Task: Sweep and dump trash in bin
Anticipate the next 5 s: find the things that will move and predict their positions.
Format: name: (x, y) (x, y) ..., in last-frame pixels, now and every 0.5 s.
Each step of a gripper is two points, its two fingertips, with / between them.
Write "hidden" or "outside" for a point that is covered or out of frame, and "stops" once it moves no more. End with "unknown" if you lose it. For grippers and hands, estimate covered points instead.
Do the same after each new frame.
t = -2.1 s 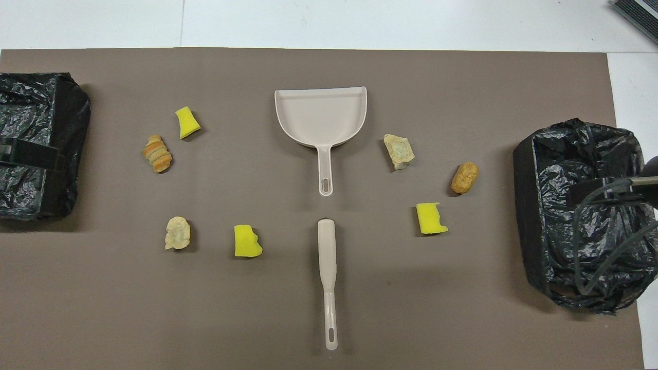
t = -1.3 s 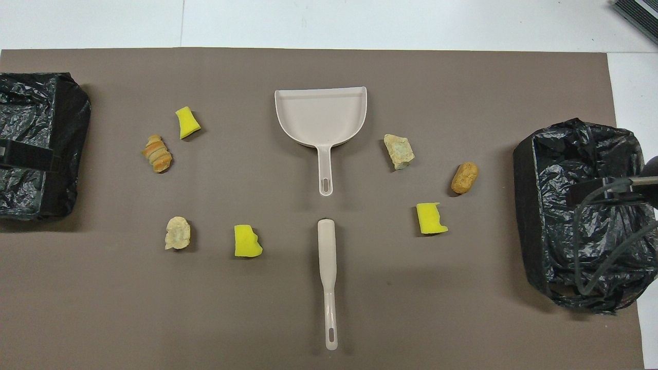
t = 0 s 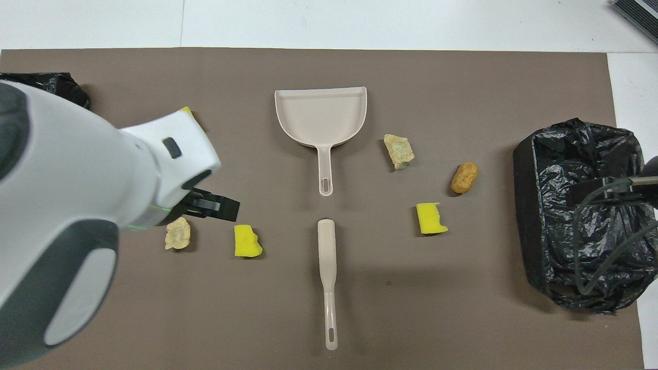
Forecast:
beige hand brush: (328, 280) (328, 280) (328, 280) (328, 280) (328, 280) (319, 267) (302, 249) (243, 206) (174, 137) (141, 86) (134, 91)
robot's left gripper: (226, 209)/(170, 197) (296, 266)/(247, 254) (337, 305)/(294, 295) (345, 310)/(305, 301) (342, 311)/(316, 305) (333, 305)/(322, 303) (303, 282)/(291, 279) (232, 240)/(221, 236) (157, 167)/(147, 160) (117, 109)/(109, 101) (103, 102)/(99, 92)
robot's right gripper: (629, 198)/(571, 199) (629, 198)/(571, 199) (629, 198)/(571, 199) (629, 198)/(571, 199) (629, 198)/(571, 199) (632, 195)/(574, 197) (535, 169)/(483, 170) (412, 165)/(369, 158) (343, 184)/(305, 175) (346, 169)/(309, 168) (339, 165)/(307, 164)

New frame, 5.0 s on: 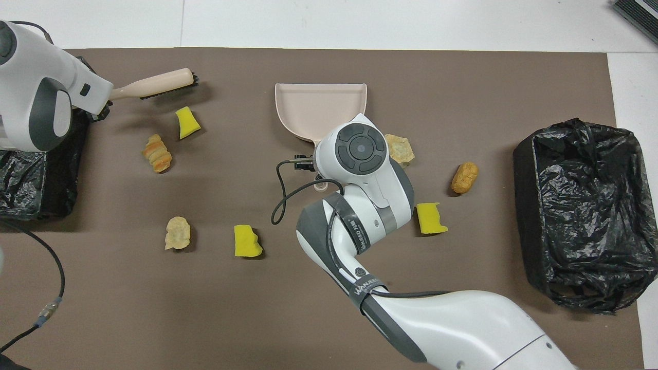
beige dustpan: (321, 120) (321, 120) (321, 120) (321, 120) (322, 123) (324, 147) (331, 179) (339, 201) (340, 206) (340, 213) (339, 215)
beige hand brush: (134, 91) (146, 119) (142, 173) (119, 165) (102, 167) (116, 191) (145, 209) (168, 223) (135, 221) (129, 258) (175, 249)
small yellow sponge piece: (187, 122) (190, 139) (197, 195) (197, 198) (197, 198) (197, 198) (206, 198) (216, 199) (223, 199) stops
striped toy croissant: (157, 154) (157, 154) (157, 197) (157, 196) (157, 196) (159, 199) (180, 207) (202, 215) (205, 216) (205, 216) (209, 212)
pale oval bread piece: (178, 233) (178, 233) (178, 233) (178, 233) (178, 233) (178, 233) (185, 238) (192, 243) (191, 243) (191, 243) (204, 239)
robot's left gripper: (104, 103)/(100, 92) (114, 124)/(113, 114) (105, 178)/(105, 167) (72, 169)/(69, 157) (69, 185)/(63, 176) (90, 216)/(83, 209) (125, 240)/(115, 234) (168, 247)/(157, 243) (132, 250)/(118, 249) (140, 286)/(127, 290) (195, 277)/(184, 283)
robot's right gripper: (339, 165)/(307, 165) (333, 162)/(316, 162) (333, 161)/(316, 161) (333, 160)/(316, 160) (332, 160)/(320, 160) (356, 180)/(343, 186) (388, 195)/(382, 207) (387, 204)/(385, 217) (388, 207)/(386, 220) (389, 208)/(389, 221) (390, 212)/(390, 224)

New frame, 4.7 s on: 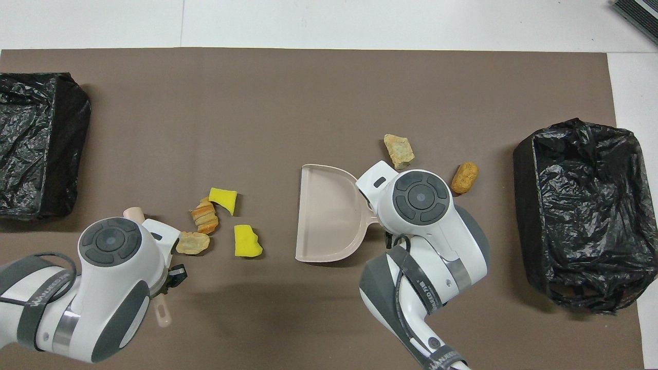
beige hand brush: (148, 263) (188, 242) (188, 251) (218, 264) (241, 258) (248, 230) (234, 230) (204, 203) (203, 196) (234, 205) (290, 226)
small yellow sponge piece: (223, 199) (223, 199) (232, 187) (232, 186) (235, 181) (243, 166) (248, 163) (250, 163) (254, 163) (279, 166) (292, 166)
striped toy croissant: (205, 216) (212, 211) (222, 204) (220, 203) (220, 194) (225, 175) hidden (232, 170) (236, 170) (262, 175) (314, 191)
pale oval bread piece: (191, 243) (210, 238) (222, 232) (220, 229) (218, 227) hidden hidden (219, 190) (218, 196) hidden hidden
notched yellow sponge piece: (247, 242) (247, 242) (247, 242) hidden hidden hidden (262, 212) (262, 212) (262, 212) (263, 214) (313, 227)
robot's left gripper: (160, 289)/(148, 294) (207, 264)/(196, 270) (210, 270)/(199, 277) (241, 296)/(232, 305) (271, 273)/(265, 283) (280, 234)/(275, 244) (266, 258)/(256, 266) (212, 224)/(201, 228) (192, 225)/(181, 225) (234, 231)/(223, 230) (299, 268)/(288, 267)

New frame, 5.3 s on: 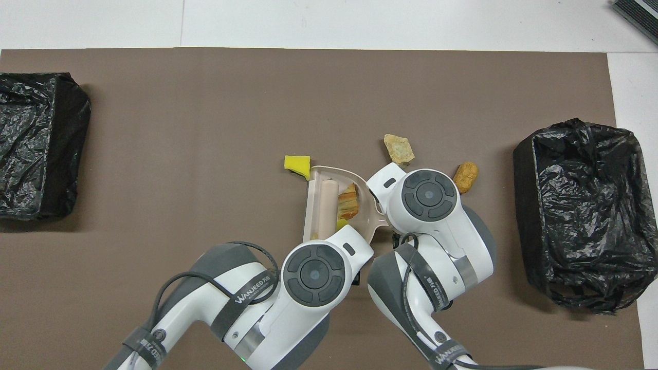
beige dustpan: (345, 215) (345, 215) (346, 215) (350, 218) (350, 218) (350, 218) (352, 216) (372, 207) (450, 195) (576, 188) (628, 193)
beige hand brush: (326, 239) (272, 187) (254, 153) (255, 166) (274, 207) (310, 252) (286, 242) (253, 224) (200, 202) (182, 205) (207, 232)
small yellow sponge piece: (298, 165) (298, 165) (298, 165) (299, 166) (314, 178) (347, 196) (340, 194) (359, 186) (435, 172) (556, 162) (589, 176)
striped toy croissant: (347, 201) (347, 201) (348, 202) (354, 206) (356, 206) (364, 210) (364, 207) (385, 200) (464, 188) (589, 177) (620, 181)
pale oval bread piece: hidden (325, 244) (325, 243) (324, 243) (326, 243) (333, 243) (332, 242) (348, 235) (427, 226) (549, 219) (587, 226)
notched yellow sponge piece: (347, 235) (347, 235) (347, 236) (347, 237) (348, 237) (353, 234) (352, 233) (372, 227) (451, 218) (576, 211) (615, 214)
robot's left gripper: (330, 275)/(318, 274) (275, 222)/(263, 220) (242, 174)/(233, 170) (244, 192)/(235, 186) (261, 235)/(252, 229) (296, 281)/(287, 275) (273, 271)/(263, 266) (248, 260)/(236, 256) (195, 236)/(182, 234) (181, 237)/(168, 236) (195, 253)/(182, 252)
robot's right gripper: (398, 215)/(397, 227) (398, 215)/(397, 227) (398, 215)/(397, 227) (403, 227)/(399, 239) (403, 228)/(399, 240) (403, 228)/(399, 240) (403, 228)/(399, 240) (423, 220)/(419, 232) (517, 217)/(513, 231) outside outside

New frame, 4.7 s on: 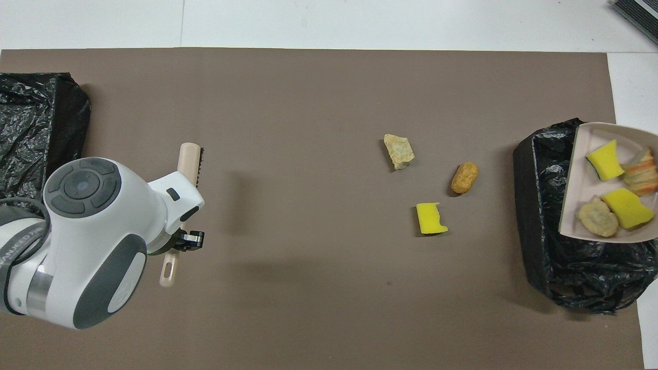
beige dustpan: (625, 187) (630, 198) (634, 204) (632, 191) (607, 163) (532, 119) (436, 103) (364, 128) (319, 148) (302, 153) (299, 154)
beige hand brush: (181, 211) (230, 252) (276, 292) (287, 302) stops
small yellow sponge piece: (605, 160) (574, 190) (553, 211) (557, 210) (557, 210) hidden (557, 211) stops
striped toy croissant: (642, 173) (601, 188) (561, 191) (559, 178) hidden hidden (558, 183) stops
pale oval bread piece: (597, 218) (577, 233) (562, 245) (562, 245) (562, 245) hidden (562, 245) stops
notched yellow sponge piece: (627, 208) (603, 220) (581, 226) (581, 226) (581, 229) hidden (581, 230) stops
robot's left gripper: (182, 244)/(169, 243) (221, 273)/(209, 273) (282, 322)/(270, 322) (294, 334)/(283, 334) (296, 332)/(280, 332) (292, 282)/(253, 278) (229, 212)/(187, 207) (142, 178)/(89, 168) (107, 160)/(47, 149) (102, 158)/(41, 147) (101, 158)/(41, 147)
robot's right gripper: outside outside outside outside outside (625, 133)/(614, 150) (460, 154)/(446, 161) (384, 185)/(370, 188) (323, 201)/(310, 201) (305, 200)/(292, 199) (304, 201)/(291, 200)

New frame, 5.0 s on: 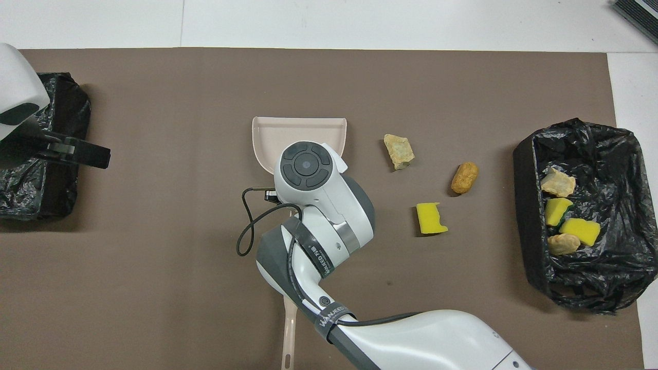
beige hand brush: (291, 303) (291, 303) (291, 303) (291, 303) (291, 303) (292, 303) (293, 300) (295, 296) (335, 282) (405, 251) (470, 209)
robot's left gripper: (101, 158)/(41, 147) (101, 158)/(41, 147) (101, 158)/(41, 147) (101, 158)/(41, 147) (101, 158)/(41, 147) (102, 159)/(42, 148) (110, 157)/(50, 146) (238, 163)/(189, 152) (314, 193)/(274, 188) (311, 198)/(274, 193) (299, 202)/(283, 200)
robot's right gripper: (304, 201)/(291, 201) (309, 202)/(286, 201) (319, 211)/(276, 211) (312, 306)/(268, 310) (320, 346)/(280, 349) (311, 343)/(283, 345) (304, 349)/(286, 350) (298, 343)/(287, 343) (338, 343)/(325, 343) (418, 307)/(405, 308) (517, 242)/(504, 246)

